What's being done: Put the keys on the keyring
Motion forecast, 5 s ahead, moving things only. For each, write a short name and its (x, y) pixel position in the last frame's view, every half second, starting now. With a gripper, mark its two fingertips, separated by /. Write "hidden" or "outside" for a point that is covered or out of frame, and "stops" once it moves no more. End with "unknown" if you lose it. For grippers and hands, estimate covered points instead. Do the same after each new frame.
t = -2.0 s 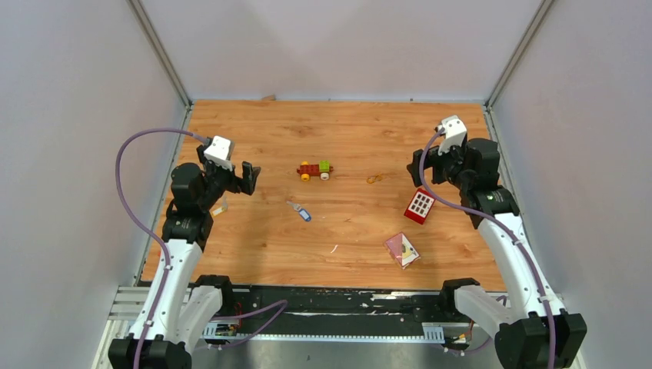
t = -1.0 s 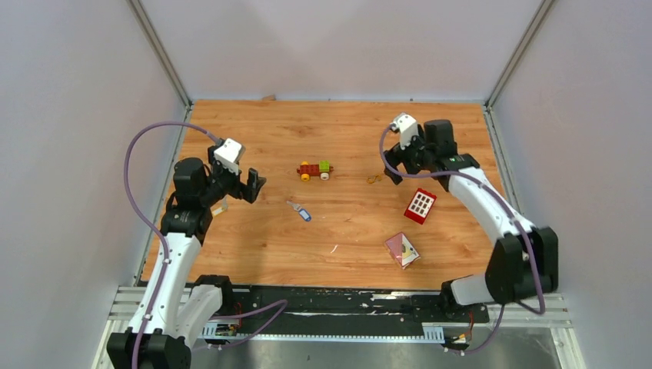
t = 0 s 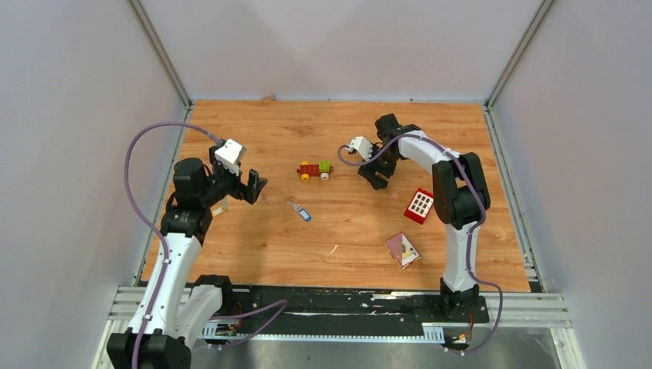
gold S-shaped keyring clip: hidden (361, 187) (357, 187) hidden hidden hidden hidden hidden hidden (329, 182) hidden
robot's left gripper: (241, 164)/(266, 179) (241, 164)/(266, 179) (242, 164)/(266, 179) (242, 164)/(266, 179) (242, 164)/(266, 179) (242, 164)/(266, 179) (243, 165)/(266, 181) (253, 170)/(273, 187) (290, 176)/(303, 188) (288, 184)/(303, 194) (261, 183)/(280, 198)
robot's right gripper: (376, 188)/(382, 172) (375, 186)/(378, 178) (374, 201)/(381, 192) (350, 201)/(356, 183) (354, 198)/(357, 182) (358, 196)/(360, 187) (358, 192)/(359, 188) (359, 199)/(361, 194) (354, 188)/(355, 186) (341, 193)/(347, 179) (326, 192)/(333, 176)

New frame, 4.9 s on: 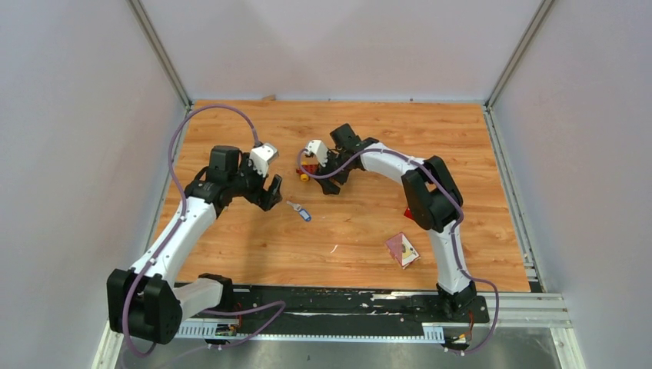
robot's left gripper: (262, 183)/(281, 198) (259, 181)/(279, 198) (258, 183)/(277, 200) (249, 183)/(271, 200) (241, 181)/(264, 196) (252, 186)/(272, 201) (259, 187)/(278, 201) (254, 185)/(274, 199) stops
robot's right gripper: (326, 192)/(332, 176) (327, 193)/(330, 180) (325, 193)/(328, 180) (323, 192)/(325, 180) (324, 194)/(324, 190) (333, 205)/(333, 203) (329, 212)/(334, 197) (325, 224)/(333, 208) (333, 218)/(338, 207) (335, 216)/(341, 204) (329, 213)/(334, 203)

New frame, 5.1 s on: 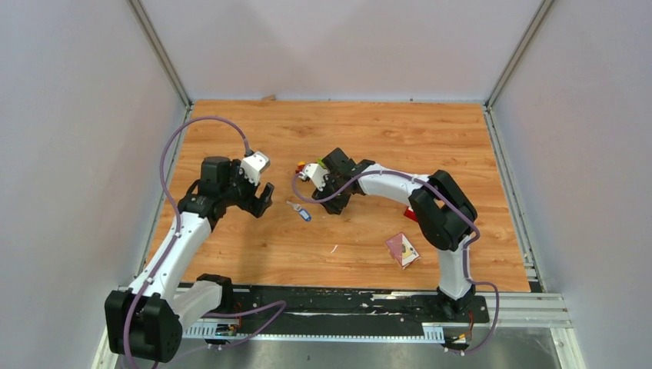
gold S-shaped keyring clip: hidden hidden (332, 208) (332, 208) (332, 207) (331, 207) (332, 203) (332, 191) (332, 179) stops
robot's left gripper: (250, 186)/(270, 202) (250, 188)/(270, 204) (254, 187)/(274, 203) (256, 188)/(276, 203) (257, 188)/(276, 203) (256, 187)/(275, 202) (255, 187)/(274, 202) (279, 185)/(292, 195) (315, 175)/(322, 179) (322, 172)/(327, 173) (326, 176)/(328, 176)
robot's right gripper: (329, 212)/(333, 204) (332, 208)/(334, 205) (334, 205)/(335, 204) (334, 206)/(336, 203) (335, 206)/(336, 203) (335, 208)/(337, 205) (336, 205)/(337, 204) (336, 187)/(336, 186) (334, 178)/(334, 177) stops

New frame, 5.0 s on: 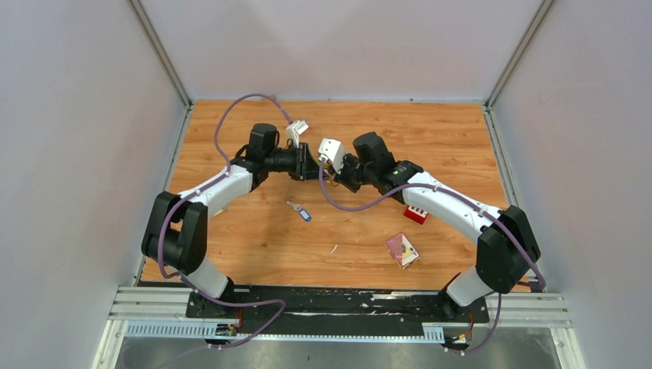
gold S-shaped keyring clip: (332, 178) (330, 181) (326, 182) (326, 197) (327, 197) (327, 194) (326, 191) (326, 189) (328, 189) (329, 190) (330, 205)
robot's left gripper: (326, 176)/(328, 176) (328, 176)/(328, 176) (322, 178)/(322, 178) (322, 193)/(322, 193) (323, 193)/(323, 193) (322, 181)/(325, 197) (325, 182)/(326, 190) (326, 183)/(327, 191) (328, 187)/(328, 189) (328, 191)/(328, 191) (329, 209)/(329, 209)
robot's right gripper: (334, 180)/(334, 179) (334, 181)/(335, 179) (335, 191)/(338, 177) (331, 206)/(330, 195) (330, 202)/(330, 201) (328, 192)/(329, 191) (328, 192)/(328, 191) (329, 190)/(329, 189) (330, 192)/(330, 191) (332, 194)/(333, 187) (332, 198)/(332, 189)

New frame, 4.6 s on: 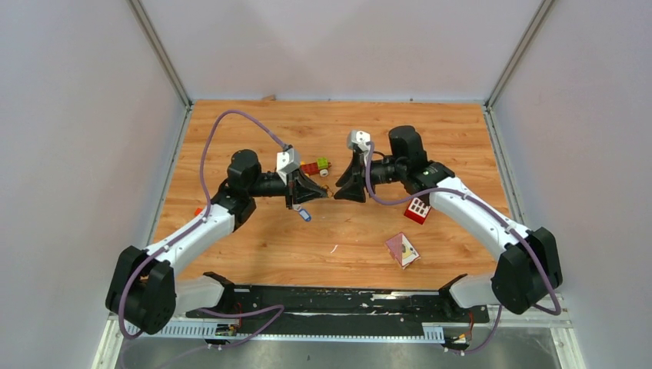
gold S-shaped keyring clip: (329, 192) (330, 210) (330, 211) (330, 211) (332, 205) (337, 196) (337, 196) (337, 196) (337, 197) stops
robot's left gripper: (328, 194)/(328, 194) (329, 211)/(329, 211) (329, 211)/(329, 211) (329, 212)/(329, 212) (328, 197)/(329, 217) (335, 193)/(337, 207) (340, 195)/(340, 197) (340, 195)/(340, 198) (339, 199)/(339, 199) (339, 205)/(339, 205) (339, 206)/(339, 206)
robot's right gripper: (334, 195)/(335, 185) (330, 202)/(330, 193) (329, 211)/(327, 204) (326, 208)/(326, 207) (332, 195)/(332, 193) (335, 189)/(335, 188) (335, 188)/(335, 187) (335, 187)/(335, 186) (335, 190)/(336, 187) (335, 194)/(335, 191) (335, 199)/(335, 195)

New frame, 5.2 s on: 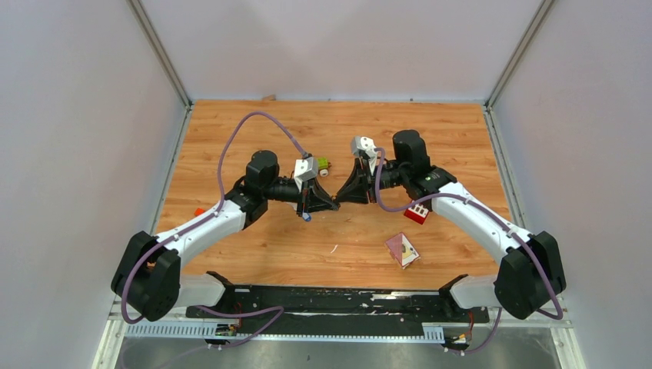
gold S-shaped keyring clip: (336, 202) (336, 202) (345, 198) (350, 199) (354, 198) (355, 197) (356, 196) (357, 196) (358, 196) (354, 191) (339, 190)
robot's left gripper: (339, 207)/(339, 207) (339, 206)/(339, 208) (307, 167)/(316, 193) (264, 187)/(277, 209) (293, 202)/(291, 215) (300, 203)/(296, 212) (298, 206)/(296, 212) (299, 208)/(298, 211) (299, 209)/(299, 209) (306, 193)/(306, 193) (320, 189)/(320, 189)
robot's right gripper: (335, 199)/(334, 197) (334, 199)/(334, 197) (344, 195)/(345, 193) (351, 197)/(351, 195) (355, 195)/(355, 194) (356, 195)/(356, 193) (356, 194)/(356, 192) (357, 194)/(357, 192) (357, 193)/(357, 192) (355, 188)/(355, 186) (338, 185)/(338, 183)

